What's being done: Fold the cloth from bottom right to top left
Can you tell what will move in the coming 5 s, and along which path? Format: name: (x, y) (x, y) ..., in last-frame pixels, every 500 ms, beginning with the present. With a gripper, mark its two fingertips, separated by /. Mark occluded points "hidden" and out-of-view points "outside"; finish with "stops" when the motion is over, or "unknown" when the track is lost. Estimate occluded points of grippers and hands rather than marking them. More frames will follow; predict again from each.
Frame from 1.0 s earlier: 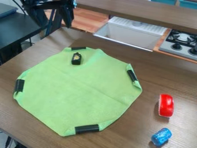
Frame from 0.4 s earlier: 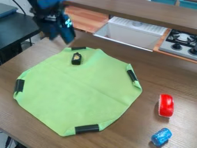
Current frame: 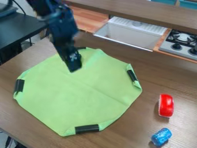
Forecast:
green cloth with black tape: (77, 90) (77, 90) (77, 90) (77, 90) (77, 91) (77, 94) (77, 93) (76, 88) (75, 83) (75, 75) (74, 69)
robot gripper: (76, 70)/(67, 63) (87, 101)/(82, 88) (92, 124)/(89, 109) (91, 142)/(89, 125) (91, 143)/(89, 130) (90, 139)/(89, 132) (88, 125)/(87, 122) (83, 94)/(81, 92) (80, 69)/(79, 66) (80, 53)/(78, 51) (77, 44)/(76, 42)

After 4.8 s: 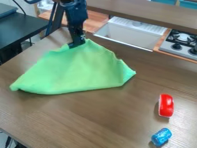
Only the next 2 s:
green cloth with black tape: (75, 70) (73, 67) (74, 65) (75, 66) (77, 67)
robot gripper: (80, 45)/(78, 43) (75, 42)/(74, 40) (77, 40)/(75, 38) (77, 40)/(72, 35) (76, 40)/(68, 31)

